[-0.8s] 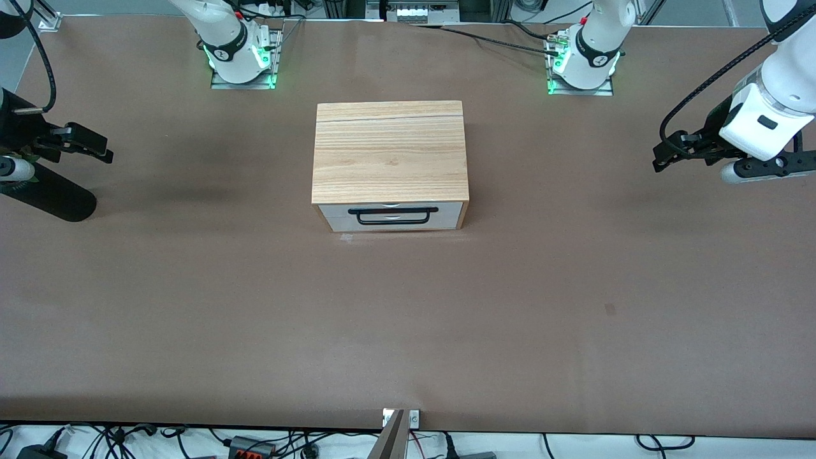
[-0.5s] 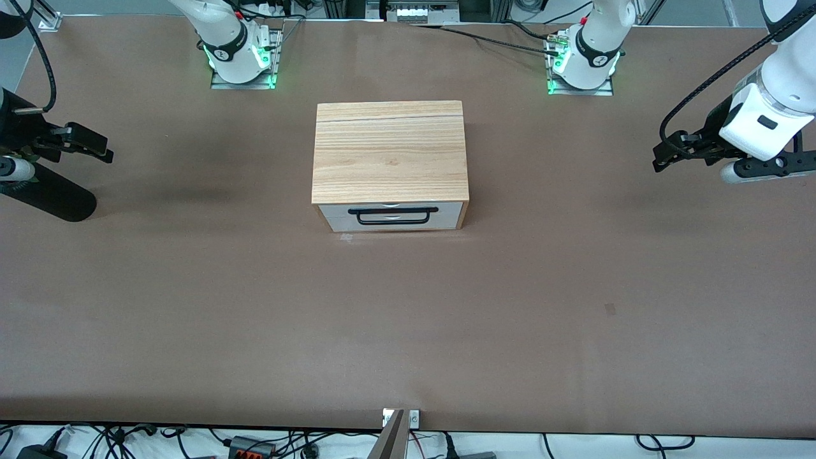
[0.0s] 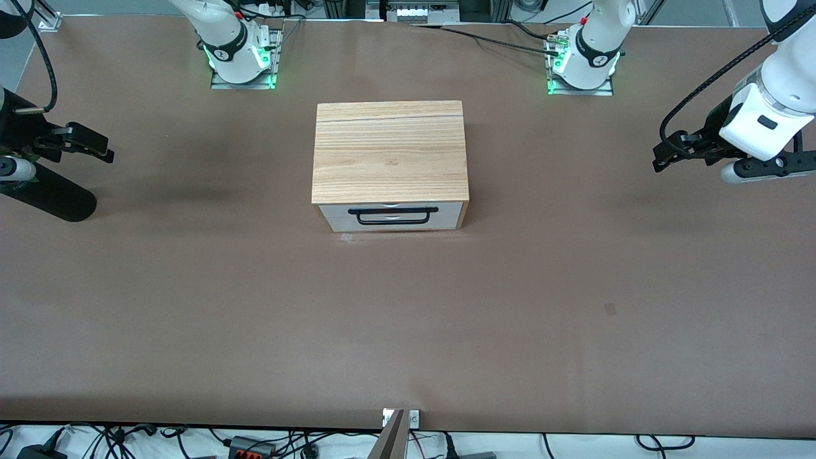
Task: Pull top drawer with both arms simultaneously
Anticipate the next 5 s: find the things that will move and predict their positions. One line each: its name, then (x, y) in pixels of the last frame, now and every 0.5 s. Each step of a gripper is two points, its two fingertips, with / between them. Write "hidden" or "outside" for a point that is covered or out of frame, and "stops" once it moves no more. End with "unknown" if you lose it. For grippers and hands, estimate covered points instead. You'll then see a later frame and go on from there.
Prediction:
robot's left gripper: (656, 168)/(703, 162) (649, 172)/(696, 167) (620, 187)/(663, 185) (566, 228)/(598, 226) (506, 237)/(530, 241) (461, 241)/(469, 249) (426, 225)/(437, 237) (420, 226)/(424, 235) (413, 222)/(416, 228) (410, 219)/(412, 222) (410, 220)/(410, 222)
robot's right gripper: (61, 158)/(109, 158) (70, 157)/(118, 156) (87, 159)/(134, 157) (154, 174)/(192, 169) (279, 215)/(299, 206) (328, 229)/(337, 213) (357, 223)/(362, 207) (362, 219)/(365, 213) stops

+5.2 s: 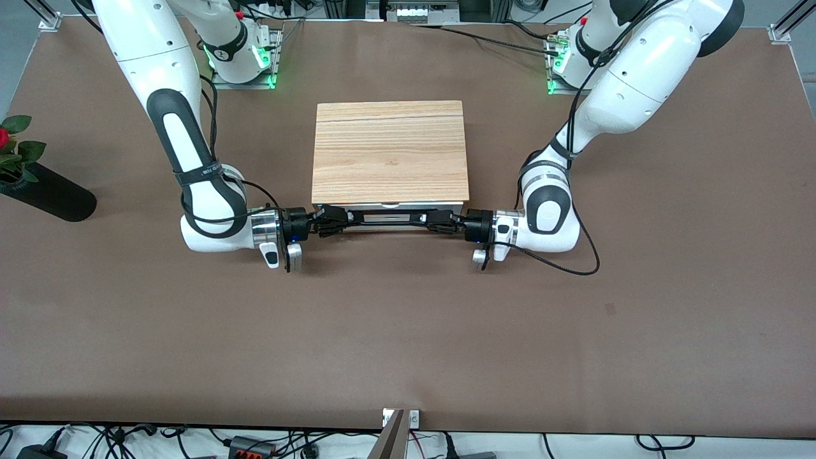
robot's left gripper: (410, 220)/(410, 222) (410, 226)/(410, 228) (410, 247)/(411, 249) (410, 252)/(410, 254) (418, 259)/(420, 265) (435, 273)/(440, 286) (454, 286)/(461, 297) (486, 290)/(505, 304) (533, 264)/(565, 279) (593, 246)/(636, 252) (639, 199)/(690, 200)
robot's right gripper: (361, 220)/(362, 217) (361, 226)/(362, 223) (360, 246)/(361, 243) (360, 251)/(361, 248) (328, 273)/(331, 266) (299, 276)/(308, 261) (239, 259)/(263, 243) (166, 217)/(203, 203) (82, 189)/(131, 179) (60, 192)/(114, 183) (67, 166)/(116, 166)

